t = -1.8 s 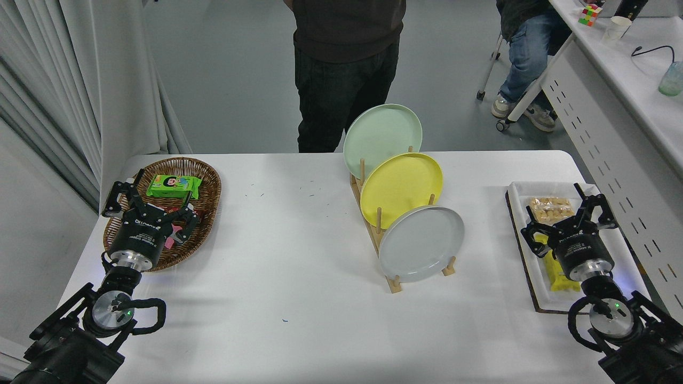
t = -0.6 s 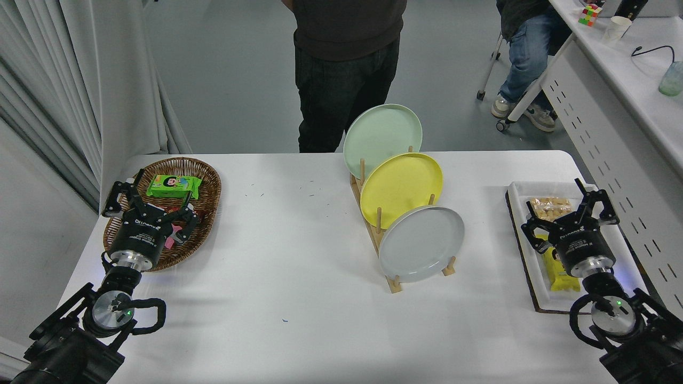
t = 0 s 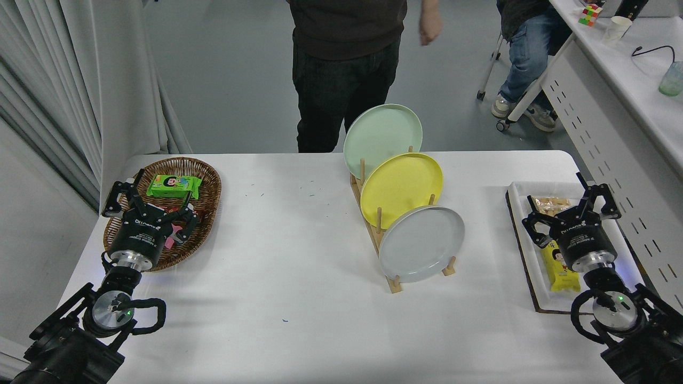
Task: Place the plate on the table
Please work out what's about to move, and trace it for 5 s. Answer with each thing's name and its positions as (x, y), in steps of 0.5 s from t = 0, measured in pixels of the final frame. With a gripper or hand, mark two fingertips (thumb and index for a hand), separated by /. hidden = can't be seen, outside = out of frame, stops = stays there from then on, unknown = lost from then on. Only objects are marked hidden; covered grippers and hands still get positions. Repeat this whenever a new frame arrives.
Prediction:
robot's right gripper: (580, 173)/(534, 193) (582, 171)/(537, 193) (576, 162)/(532, 186) (583, 157)/(539, 184) (580, 159)/(539, 189) (560, 164)/(527, 199) (547, 160)/(519, 198) (541, 150)/(518, 192) (530, 155)/(512, 199) (512, 159)/(502, 205) (504, 166)/(497, 213)

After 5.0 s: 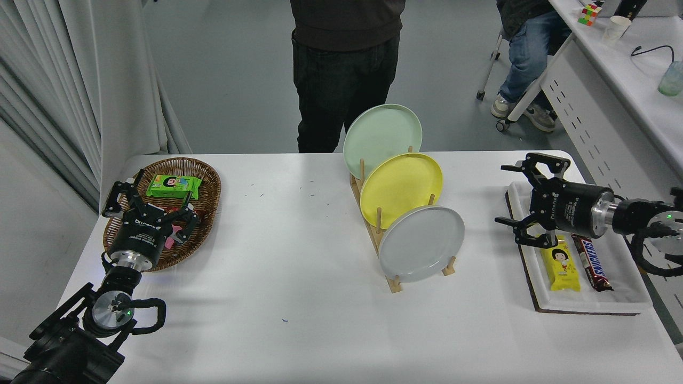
robot's right gripper: (503, 166)/(496, 213) (485, 167)/(480, 214) (467, 168)/(464, 216) (463, 168)/(461, 218) (453, 176)/(454, 226) (440, 179)/(442, 228) (440, 173)/(442, 222) (437, 176)/(441, 224) (435, 188)/(440, 235) (425, 179)/(430, 224) (415, 182)/(421, 226)

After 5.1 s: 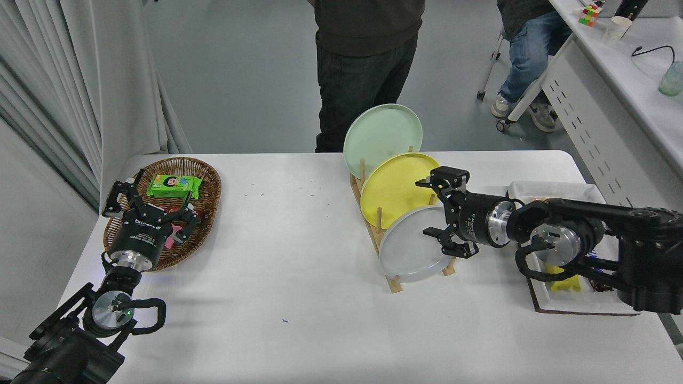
seated person's hand: outside outside outside outside outside outside outside outside outside (552, 13)/(546, 19) (546, 31)/(543, 38)
robot's right gripper: (417, 181)/(423, 225) (428, 182)/(431, 223) (426, 189)/(429, 229) (420, 192)/(422, 228) (417, 193)/(419, 224) (416, 191)/(418, 219) (417, 194)/(420, 222) stops

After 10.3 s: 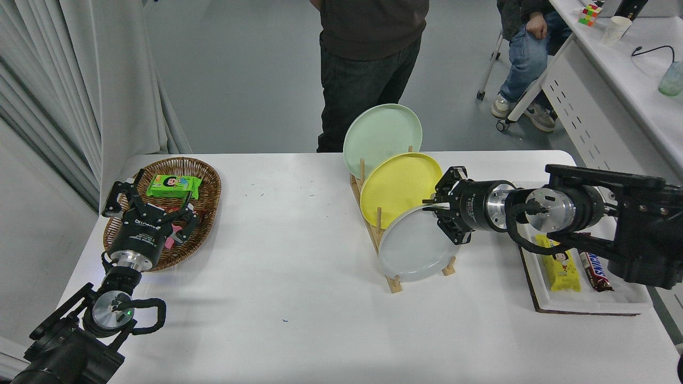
grey plate: (420, 243) (420, 241) (419, 239) (418, 236) (418, 234) (417, 230) (416, 222) (414, 213) (413, 190) (406, 160) (392, 132)
robot's right gripper: (425, 200)/(425, 202) (424, 197)/(424, 200) (422, 193)/(422, 195) (421, 190)/(421, 190) (420, 187)/(420, 187) (420, 183)/(420, 183) (418, 174)/(418, 174) (418, 165)/(418, 165) (419, 138)/(419, 138) (415, 100)/(415, 100) (401, 62)/(401, 62)

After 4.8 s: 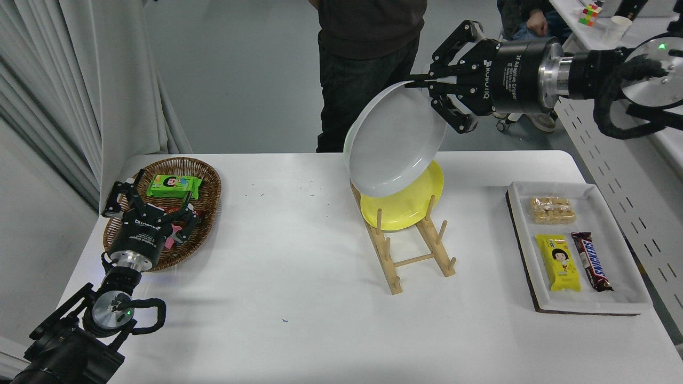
grey plate: (397, 139) (383, 121) (372, 150) (353, 164) (328, 187) (318, 214) (316, 243) (310, 267) (333, 260) (326, 264) (318, 287)
robot's right gripper: (407, 75)/(407, 75) (395, 53)/(395, 53) (378, 83)/(378, 83) (357, 97)/(357, 97) (330, 123)/(330, 123) (316, 158)/(316, 158) (314, 187)/(314, 187) (308, 211)/(308, 211) (333, 207)/(333, 207) (330, 208)/(330, 208) (324, 242)/(324, 242)

